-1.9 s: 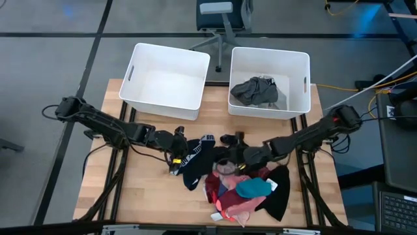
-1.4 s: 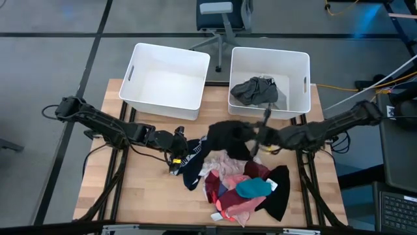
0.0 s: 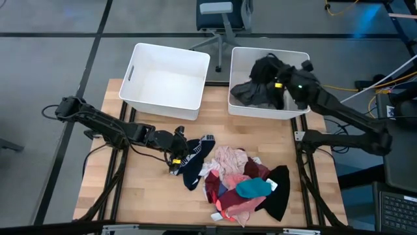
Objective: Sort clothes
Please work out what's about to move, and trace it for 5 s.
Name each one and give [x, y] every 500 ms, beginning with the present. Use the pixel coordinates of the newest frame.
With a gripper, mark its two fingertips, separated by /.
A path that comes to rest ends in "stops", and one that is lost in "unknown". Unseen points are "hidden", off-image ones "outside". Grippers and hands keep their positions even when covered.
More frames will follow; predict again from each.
large black garment: [267, 77] [268, 87] stops
black underwear: [276, 193] [276, 193] [276, 193] [276, 193] [276, 193] [277, 193] [278, 190] [280, 187] [279, 179] [266, 147] [259, 115]
robot's right gripper: [280, 64]/[281, 63] [270, 79]/[277, 74] [268, 97]/[278, 87] [270, 141]/[277, 129] [276, 170]/[283, 159] [279, 180]/[286, 171] [276, 176]/[280, 168] [279, 170]/[279, 169] [281, 155]/[281, 155] [267, 135]/[267, 135] [267, 99]/[267, 98]

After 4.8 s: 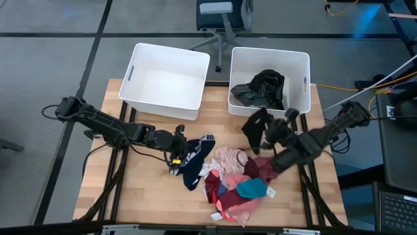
large black garment: [269, 87] [269, 87] [273, 91] [276, 93] [278, 94] stops
black underwear: [257, 129] [263, 93] [270, 94] [277, 95] [284, 97] [290, 98] stops
robot's left gripper: [197, 150]/[197, 151] [197, 150]/[197, 151] [197, 150]/[197, 151] [197, 150]/[197, 151] [197, 150]/[197, 151] [197, 151]/[197, 151] [197, 151]/[197, 151] [209, 155]/[209, 155] stops
robot's right gripper: [264, 116]/[265, 115] [279, 73]/[280, 72] [288, 64]/[289, 64] [278, 80]/[286, 72] [263, 90]/[273, 79] [243, 144]/[244, 130] [235, 170]/[233, 157] [231, 165]/[231, 152] [233, 176]/[231, 164] [233, 184]/[231, 171] [230, 178]/[230, 176]

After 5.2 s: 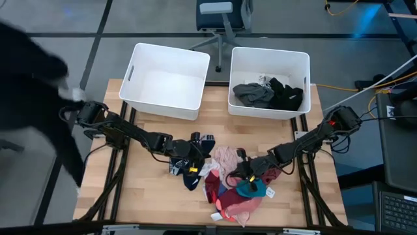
salmon pink garment: [240, 193] [232, 180] [231, 178] [227, 176] [223, 173] [214, 155] [200, 124] [185, 92] [179, 81] [180, 88] [181, 96]
teal garment: [251, 188] [238, 179] [236, 178] [232, 177] [229, 174] [222, 163] [218, 147] [214, 130] [212, 122] stops
pale pink garment: [232, 172] [233, 179] stops
wine red garment: [232, 198] [226, 194] [225, 193] [225, 193] [223, 191] [219, 184] [215, 172] [210, 160] [208, 155] stops
robot's left gripper: [211, 156]/[211, 157] [216, 152]/[216, 153] [214, 146]/[213, 154] [215, 147]/[214, 156] [215, 150]/[215, 150] [205, 127]/[205, 127] [189, 93]/[189, 93] [167, 53]/[167, 53] [171, 52]/[171, 52] [170, 63]/[173, 65] [165, 84]/[170, 91]
robot's right gripper: [230, 176]/[230, 175] [220, 157]/[220, 157] [219, 156]/[219, 156] [214, 155]/[214, 155] [213, 157]/[213, 153] [226, 150]/[227, 138] stops

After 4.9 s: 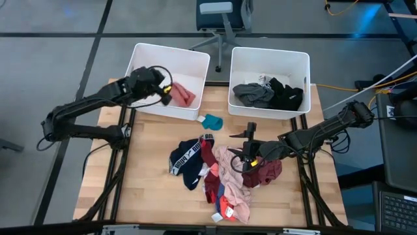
salmon pink garment: [181, 95] [180, 104] [177, 114] [179, 115] [178, 113] [177, 109] stops
mauve garment: [266, 172] [266, 172] [266, 172] [266, 172] [265, 172] [264, 171] [263, 170] [255, 159] [246, 148] [229, 117] [212, 86]
white plastic bin: [165, 81] [164, 88] [162, 101] [164, 101] [164, 100] [162, 96] [160, 93] stops
robot's left gripper: [166, 78]/[172, 85] [171, 110]/[174, 118] [173, 110]/[176, 118] [178, 127]/[177, 137] [175, 147]/[175, 156] [173, 132]/[175, 141] [173, 131]/[175, 139] [177, 133]/[178, 143] [170, 126]/[171, 136] [162, 114]/[164, 124] [162, 113]/[164, 123]
robot's right gripper: [228, 149]/[229, 137] [230, 159]/[230, 147] [236, 163]/[237, 152] [247, 169]/[248, 159] [261, 165]/[264, 156] [263, 165]/[265, 157] [263, 161]/[263, 160] [256, 155]/[256, 154] [232, 134]/[233, 134] [212, 101]/[212, 101] [211, 61]/[211, 60]

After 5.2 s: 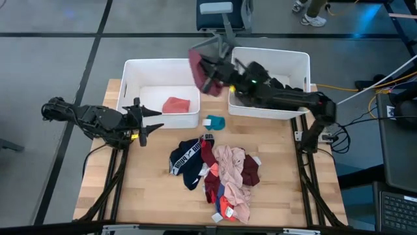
mauve garment: [205, 73] [196, 84] [187, 95] [184, 101] [185, 103] [187, 105] stops
dark burgundy garment: [250, 170] [250, 170] [250, 170] [250, 170] [250, 170] [250, 170] [250, 170] [250, 170] [250, 170] [247, 165] [232, 149]
robot's right gripper: [195, 54]/[195, 54] [173, 63]/[173, 63] [180, 83]/[182, 75] [197, 101]/[201, 87] [213, 121]/[214, 108] [241, 162]/[241, 149] [251, 174]/[251, 162] [251, 178]/[251, 168] [253, 171]/[253, 170] [249, 164]/[249, 164] [233, 141]/[233, 141]

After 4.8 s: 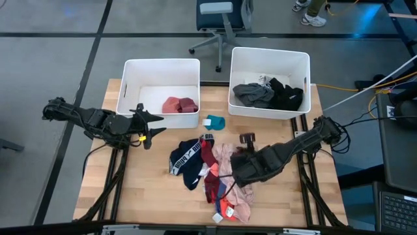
dark burgundy garment: [244, 160] [216, 133] [200, 108] [184, 83] [182, 87] [180, 98] stops
robot's right gripper: [240, 153]/[240, 153] [224, 117]/[225, 117] [198, 82]/[198, 82] [188, 56]/[188, 56] [186, 73]/[187, 69] [188, 89]/[193, 75] [223, 133]/[224, 118] [245, 156]/[247, 141] [245, 167]/[248, 155] [240, 177]/[241, 166] [234, 171]/[236, 159]

